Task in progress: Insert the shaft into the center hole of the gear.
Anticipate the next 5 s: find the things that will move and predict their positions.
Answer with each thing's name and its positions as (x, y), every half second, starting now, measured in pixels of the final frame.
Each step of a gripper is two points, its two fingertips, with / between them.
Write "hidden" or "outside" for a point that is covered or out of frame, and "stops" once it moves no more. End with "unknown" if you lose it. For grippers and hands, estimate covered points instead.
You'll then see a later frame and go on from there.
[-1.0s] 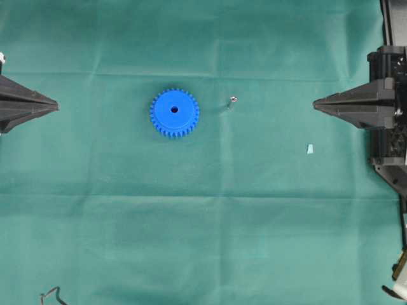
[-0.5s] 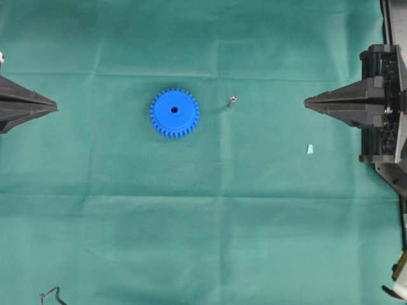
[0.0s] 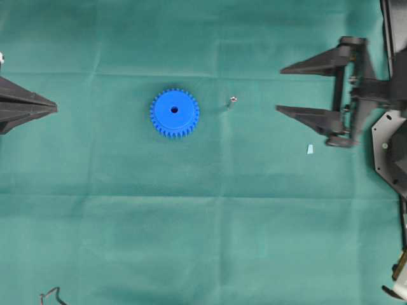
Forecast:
small metal shaft: (231, 103) (231, 103) (231, 103) (231, 103) (231, 103) (215, 102) (198, 100) (181, 100) (175, 103) stops
robot's right gripper: (279, 111)/(283, 66) (239, 108)/(247, 75) (228, 106)/(240, 78) (229, 97)/(232, 90) (225, 102)/(228, 95) (228, 96)/(231, 89) (204, 99)/(206, 92) (171, 103)/(173, 95) (169, 107)/(171, 100) (166, 108)/(168, 100) (164, 106)/(166, 98)

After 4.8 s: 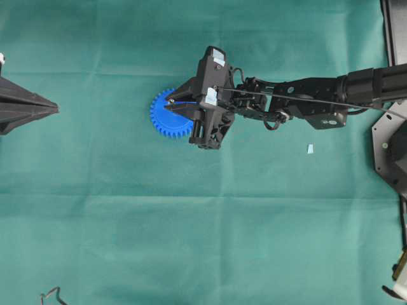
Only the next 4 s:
robot's right gripper: (166, 107)/(168, 99) (162, 103)/(164, 96) (160, 99)/(163, 92) (160, 101)/(163, 93) (162, 107)/(164, 99) (163, 106)/(165, 98) (164, 105)/(166, 98) (166, 109)/(169, 102) (166, 109)/(169, 102)

